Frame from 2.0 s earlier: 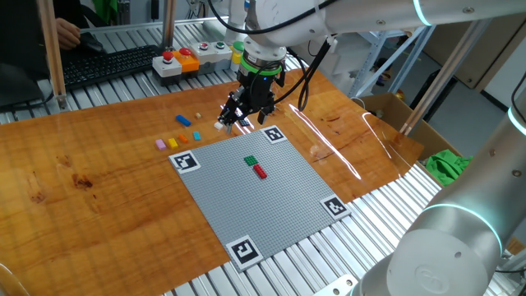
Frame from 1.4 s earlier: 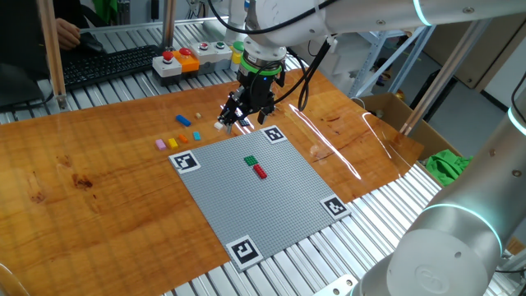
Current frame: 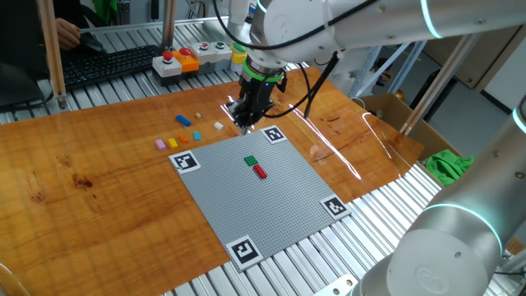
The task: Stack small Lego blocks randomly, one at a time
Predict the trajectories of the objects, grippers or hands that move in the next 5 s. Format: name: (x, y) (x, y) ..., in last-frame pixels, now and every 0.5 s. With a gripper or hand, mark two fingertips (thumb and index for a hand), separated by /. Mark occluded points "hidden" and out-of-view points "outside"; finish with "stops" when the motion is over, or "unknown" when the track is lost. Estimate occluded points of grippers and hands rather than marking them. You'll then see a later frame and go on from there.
gripper: (241, 134)/(242, 134) (237, 129)/(237, 129) (231, 123)/(231, 123) (227, 118)/(227, 118) (225, 112)/(225, 112) (225, 110)/(225, 110) (224, 109)/(224, 109) (225, 110)/(225, 110) (224, 111)/(225, 111) (218, 115)/(224, 114) (215, 114)/(220, 113)

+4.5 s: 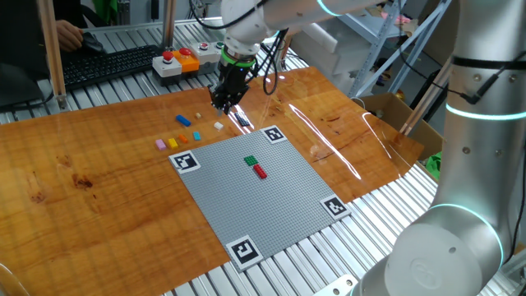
gripper: (218, 115)/(224, 114) (215, 114)/(220, 113) (214, 116)/(219, 114) (216, 121)/(220, 119) (216, 124)/(221, 121) (216, 125)/(221, 123) (217, 127)/(221, 125) (217, 126)/(220, 125) (220, 123)/(223, 122) (225, 125)/(228, 124) (224, 125)/(227, 124)

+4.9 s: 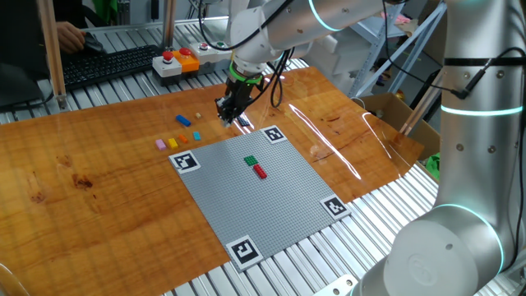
small white Lego brick: (226, 124) (226, 124) (226, 124) (231, 124) (241, 139) (242, 146) (243, 147) stops
gripper: (224, 125)/(227, 124) (224, 125)/(227, 124) (224, 125)/(228, 124) (231, 127)/(235, 126) (240, 139)/(243, 138) (242, 145)/(245, 144) (243, 148)/(246, 147) stops

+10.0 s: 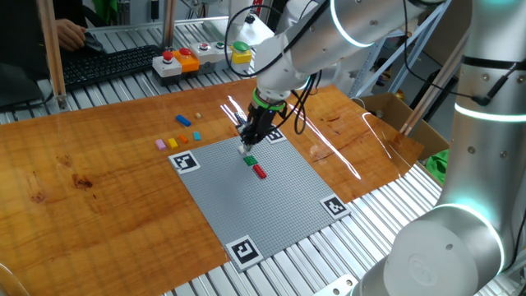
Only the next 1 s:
human hand: (85, 30)/(85, 40) (86, 30)/(85, 40) (116, 32)/(115, 41)
gripper: (246, 150)/(246, 150) (247, 145)/(247, 145) (246, 139)/(246, 139)

